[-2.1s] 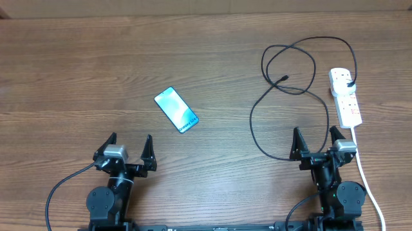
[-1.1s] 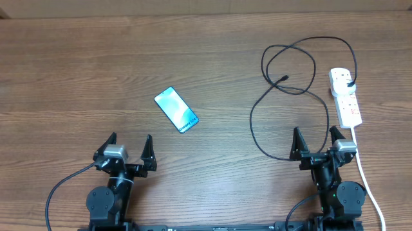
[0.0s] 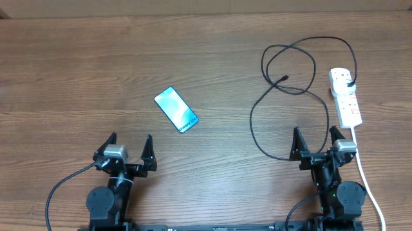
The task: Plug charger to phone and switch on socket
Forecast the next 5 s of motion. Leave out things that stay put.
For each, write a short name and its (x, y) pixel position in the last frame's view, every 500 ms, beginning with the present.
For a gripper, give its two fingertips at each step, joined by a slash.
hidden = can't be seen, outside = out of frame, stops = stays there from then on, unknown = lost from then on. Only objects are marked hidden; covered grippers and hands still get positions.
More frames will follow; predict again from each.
robot's left gripper: (116, 135)/(149, 136) (116, 135)/(149, 136) (115, 134)/(148, 135) (102, 131)/(139, 131) (92, 105)/(131, 103) (142, 80)/(180, 78) (170, 113)/(200, 102) (162, 110)/(184, 90) (164, 116)/(185, 97) (165, 117)/(186, 100) (167, 117)/(190, 101)

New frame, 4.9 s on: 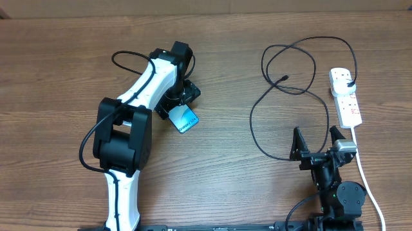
blue-screen smartphone: (176, 110) (176, 110) (176, 110) (178, 109) (181, 109) (185, 109) (193, 108) (205, 103) stops
robot's left gripper: (167, 117)/(189, 101) (167, 118)/(189, 103) (167, 119)/(189, 103) (169, 117)/(188, 104) (170, 116)/(186, 104) (170, 116)/(187, 103) (190, 115)/(205, 98) (201, 109)/(212, 88) stops
robot's right gripper: (296, 130)/(329, 128) (296, 130)/(329, 128) (296, 130)/(329, 128) (296, 130)/(329, 128) (296, 130)/(329, 128) (296, 130)/(329, 128) (296, 130)/(329, 128) (267, 151)/(294, 131) (265, 159)/(289, 132) (273, 116)/(293, 95) (256, 93)/(260, 92)

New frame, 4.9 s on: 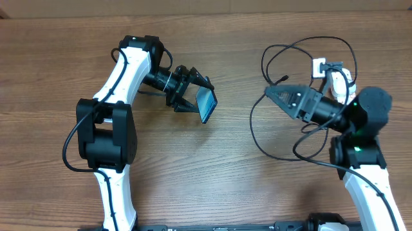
blue-screen smartphone: (205, 103) (205, 102) (205, 102) (205, 102) (208, 98) (269, 79) (245, 89) (202, 110) (183, 117) (182, 115) (182, 125)
robot's left gripper: (201, 108)/(212, 88) (201, 107)/(212, 87) (201, 106)/(212, 87) (201, 106)/(212, 87) (201, 105)/(212, 84) (163, 85)/(180, 62) (118, 140)/(145, 120) (177, 125)/(172, 97) (187, 119)/(185, 104) (185, 111)/(185, 111) (178, 121)/(178, 121)
robot's right gripper: (266, 93)/(267, 90) (220, 99)/(245, 101) (198, 111)/(221, 111) (201, 102)/(212, 102) (210, 102)/(211, 103) (281, 84)/(281, 84) (254, 95)/(254, 95) (211, 110)/(211, 110) (193, 123)/(193, 123) (195, 118)/(196, 120) (229, 117)/(254, 134)

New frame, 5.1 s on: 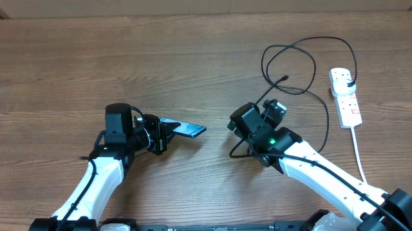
blue-screen smartphone: (182, 127) (191, 112) (193, 111) (193, 110) (193, 110) (193, 110) (193, 110) (193, 110) (193, 110) (193, 105) (184, 79)
black charger cable: (298, 91) (298, 91) (298, 91) (300, 96) (304, 106) (305, 107) (305, 107) (305, 107) (305, 107) (301, 104) (296, 107)
robot's left gripper: (179, 126)/(179, 125) (192, 109)/(193, 109) (195, 108)/(195, 108) (195, 108)/(195, 108) (195, 108)/(195, 108) (195, 108)/(195, 108) (195, 108)/(195, 108) (195, 108)/(195, 108) (195, 108)/(195, 108) (195, 107)/(195, 107) (186, 71)/(186, 70)
robot's right gripper: (240, 120)/(266, 135) (268, 78)/(288, 92) (260, 91)/(274, 100) (275, 106)/(275, 106) (274, 138)/(278, 139) (267, 129)/(295, 135) (255, 134)/(284, 137) (282, 117)/(301, 126) (284, 125)/(290, 129) (270, 123)/(270, 123) (252, 140)/(252, 140)

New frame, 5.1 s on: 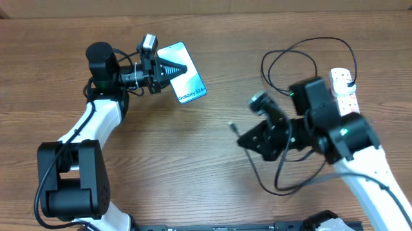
blue-screen smartphone: (182, 73) (187, 77) (187, 75) (187, 75) (187, 75) (186, 75) (186, 74) (189, 77) (187, 75) (188, 74) (202, 85)
black charger cable: (295, 108) (285, 108) (286, 108) (285, 107) (285, 107) (285, 107) (284, 107) (284, 107) (284, 107) (284, 107) (286, 110)
robot's left gripper: (186, 69)/(186, 69) (192, 75)/(192, 75) (191, 71)/(191, 71) (191, 72)/(191, 72) (191, 72)/(191, 72) (191, 72)/(191, 72) (190, 70)/(190, 70) (193, 74)/(193, 74) (192, 73)/(192, 73) (194, 72)/(194, 72) (207, 74)/(207, 74)
robot's right gripper: (241, 146)/(241, 146) (211, 127)/(211, 127) (211, 130)/(211, 130) (209, 127)/(209, 127) (209, 127)/(209, 127) (209, 124)/(209, 124) (205, 121)/(206, 121) (205, 125)/(211, 121) (202, 120)/(202, 120) (202, 119)/(202, 119) (200, 124)/(218, 110)

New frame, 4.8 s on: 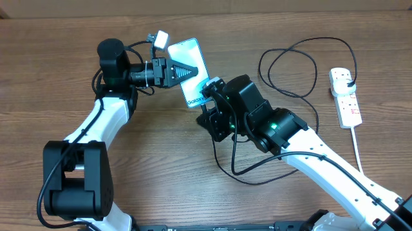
blue-screen smartphone: (190, 73) (219, 103) (208, 115) (206, 120) (208, 121) stops
black charger cable: (285, 107) (289, 115) (284, 119) stops
robot's left gripper: (198, 72)/(198, 72) (235, 85)/(235, 85) (205, 112)/(206, 112) (210, 120)/(211, 120) (204, 121)/(208, 120) (202, 120)/(210, 118) (199, 118)/(210, 116) (182, 120)/(207, 115) (125, 99)/(162, 96) (81, 138)/(126, 129) (61, 148)/(106, 132)
robot's right gripper: (200, 123)/(206, 119) (262, 118)/(303, 99) (256, 94)/(297, 88) (241, 80)/(280, 79) (234, 71)/(272, 71) (236, 68)/(275, 69) (238, 74)/(277, 75) (239, 77)/(278, 77) (289, 104)/(289, 104) (361, 104)/(361, 104) (355, 97)/(355, 97)

